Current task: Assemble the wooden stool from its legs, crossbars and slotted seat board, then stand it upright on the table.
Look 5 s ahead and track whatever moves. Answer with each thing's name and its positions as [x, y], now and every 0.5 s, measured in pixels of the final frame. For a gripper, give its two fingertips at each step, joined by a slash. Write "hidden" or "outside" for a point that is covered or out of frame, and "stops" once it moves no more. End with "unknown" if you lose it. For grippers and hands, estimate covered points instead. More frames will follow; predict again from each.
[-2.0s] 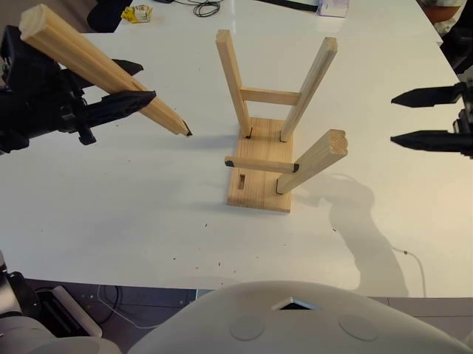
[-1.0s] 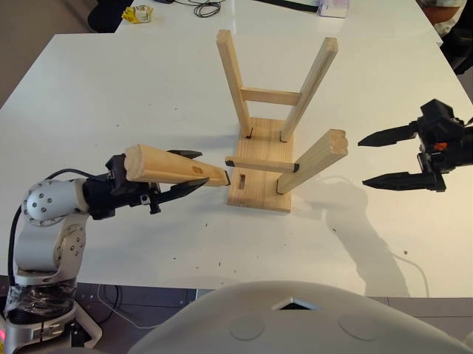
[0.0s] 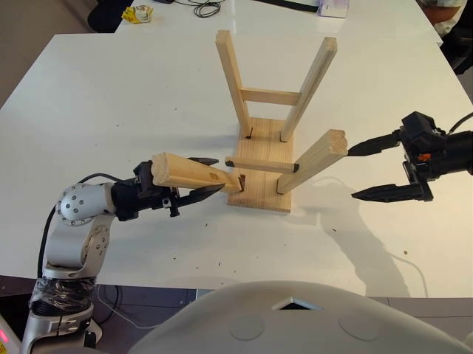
wooden stool leg: [197, 175] [195, 180] [194, 184] [196, 185] [198, 187] [203, 189] [212, 188] [217, 178] [215, 174] [212, 172] [208, 173]
wooden stool frame with seat board: [272, 136] [270, 143] [267, 149] [265, 151] [263, 152] [264, 154] [270, 153] [271, 148] [269, 148] [267, 148] [263, 148]
left gripper: [219, 161]/[225, 184] [219, 166]/[225, 191] [220, 171]/[225, 196] [222, 173]/[226, 198] [224, 176]/[227, 201] [229, 179]/[232, 205] [237, 178]/[239, 203] [239, 171]/[242, 194] [237, 168]/[239, 191] [233, 167]/[236, 189] [231, 167]/[232, 190]
right gripper: [344, 154]/[351, 195] [345, 154]/[351, 196] [344, 154]/[349, 197] [337, 155]/[341, 198] [330, 157]/[334, 200] [321, 158]/[324, 202] [315, 161]/[319, 204] [315, 158]/[318, 201] [311, 159]/[315, 202] [306, 162]/[312, 205] [302, 156]/[306, 195]

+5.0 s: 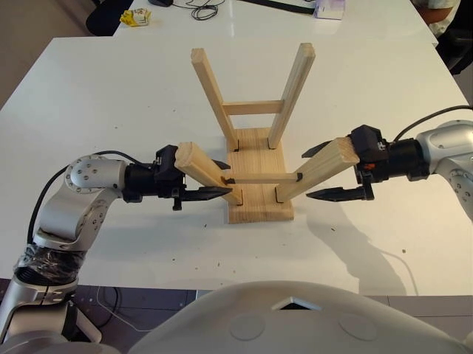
wooden stool leg: [208, 173] [208, 174] [208, 175] [208, 175] [208, 175] [209, 176] [209, 171] [209, 173] [210, 170] [212, 165] [215, 160]
left gripper: [231, 167]/[232, 190] [230, 168]/[231, 191] [230, 169]/[231, 192] [230, 169]/[231, 192] [230, 169]/[232, 192] [230, 169]/[233, 192] [230, 165]/[232, 188] [230, 166]/[233, 188] [231, 164]/[233, 186] [232, 159]/[234, 181] [234, 155]/[235, 176]
right gripper: [302, 156]/[306, 195] [301, 163]/[303, 188] [301, 164]/[303, 187] [302, 163]/[303, 186] [302, 162]/[302, 185] [302, 161]/[303, 183] [301, 159]/[301, 182] [301, 159]/[300, 181] [301, 158]/[301, 179] stops

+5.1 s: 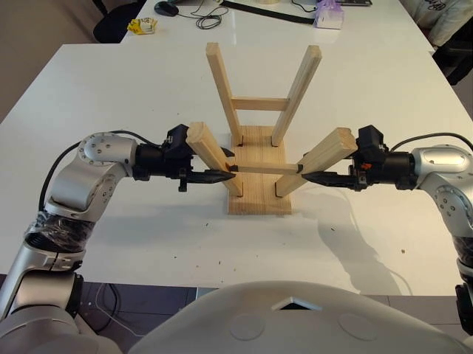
wooden stool leg: [215, 159] [215, 159] [217, 162] [218, 161] [224, 163] [238, 166] [240, 167] [243, 166] [247, 165] stops
wooden stool frame with seat board: [268, 142] [268, 142] [268, 142] [268, 142] [274, 142] [285, 141] [286, 141] [291, 140] stops
left gripper: [235, 154]/[236, 176] [235, 155]/[236, 176] [236, 157]/[238, 178] [236, 156]/[238, 177] [242, 158]/[245, 178] [254, 161]/[258, 181] [256, 161]/[260, 181] [260, 160]/[264, 180] [263, 159]/[268, 179] stops
right gripper: [303, 155]/[301, 176] [303, 155]/[300, 176] [304, 154]/[302, 176] [302, 153]/[301, 179] [308, 149]/[312, 182] [328, 142]/[338, 174] [339, 138]/[349, 166] [320, 30]/[325, 65] [235, 90]/[262, 123] [256, 135]/[275, 155] [264, 164]/[268, 169]

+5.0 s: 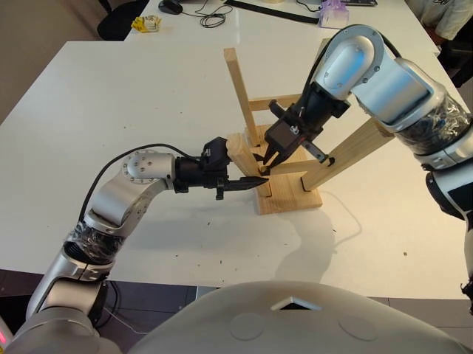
wooden stool leg: [248, 165] [241, 167] [233, 169] [229, 169] [229, 168] [229, 166] [220, 164] stops
wooden stool frame with seat board: [294, 139] [286, 141] [278, 143] [272, 144] [271, 144] [270, 141] [268, 138] [268, 138] [268, 138] [269, 138] [271, 139]
left gripper: [265, 159]/[269, 180] [257, 162]/[261, 182] [249, 164]/[253, 185] [245, 166]/[247, 187] [245, 165]/[247, 187] [239, 162]/[243, 184] [197, 144]/[210, 166] [155, 75]/[180, 89] [212, 45]/[248, 62] [217, 35]/[257, 47] [216, 84]/[242, 110]
right gripper: [264, 164]/[268, 169] [304, 161]/[306, 165] [343, 157]/[345, 160] [358, 154]/[359, 156] [336, 150]/[337, 153] [326, 153]/[327, 156] [334, 144]/[335, 147] [376, 94]/[376, 97] [361, 61]/[362, 62] [353, 55]/[354, 56] [316, 118]/[317, 121]

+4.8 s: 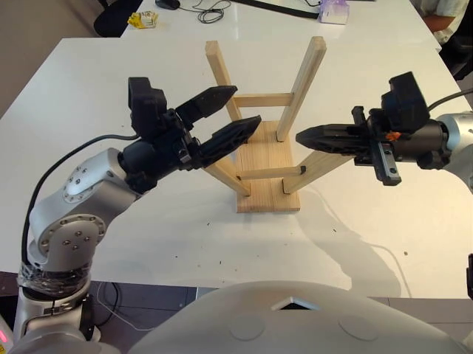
wooden stool leg: [223, 167] [221, 163] [220, 160] [220, 160] [220, 154] [223, 143] [231, 137] [237, 131] stops
wooden stool frame with seat board: [271, 139] [271, 139] [271, 139] [271, 139] [272, 136] [274, 128] [276, 119] [279, 112] stops
left gripper: [237, 88]/[261, 117] [185, 78]/[215, 100] [164, 112]/[196, 128] [194, 176]/[221, 192] [215, 174]/[238, 192] [200, 156]/[226, 171] [165, 146]/[196, 154] [137, 133]/[170, 134] [142, 116]/[168, 109] [149, 113]/[177, 105] [134, 111]/[175, 105]
right gripper: [296, 136]/[296, 139] [346, 90]/[347, 93] [350, 118]/[350, 121] [300, 207]/[300, 209] [283, 205]/[283, 207] [290, 185]/[290, 187] [323, 163]/[324, 164] [357, 135]/[360, 135] [386, 97]/[389, 97] [367, 109]/[373, 107] [365, 104]/[386, 104]

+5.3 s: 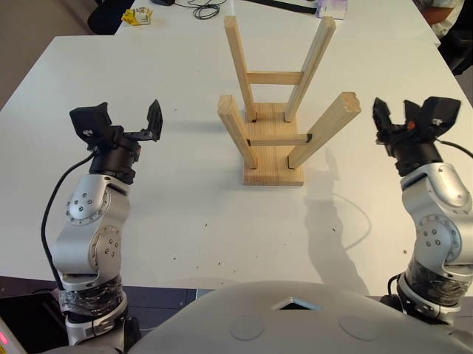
wooden stool leg: [237, 131] [253, 127] [253, 127] [288, 156] [317, 199] [302, 200] [285, 200] [285, 200] [288, 200] [292, 199] [296, 199]
wooden stool frame with seat board: [279, 112] [292, 105] [290, 104] [283, 125] [260, 155] [256, 154] [251, 153] [251, 153] [253, 153] [256, 153] [260, 153]
left gripper: [106, 102]/[157, 100] [205, 94]/[247, 117] [207, 103]/[248, 125] [244, 101]/[299, 132] [285, 74]/[362, 109] [269, 12]/[371, 18] outside [61, 10]/[119, 34] [89, 42]/[141, 67] [137, 96]/[177, 122] [184, 149]/[213, 177]
right gripper: [376, 97]/[405, 100] [349, 105]/[384, 90] [338, 105]/[374, 91] [321, 101]/[356, 90] [303, 103]/[337, 89] [333, 112]/[367, 95] [336, 124]/[364, 107] [346, 150]/[368, 127] [348, 172]/[364, 150] [336, 186]/[346, 169] [324, 200]/[329, 187]

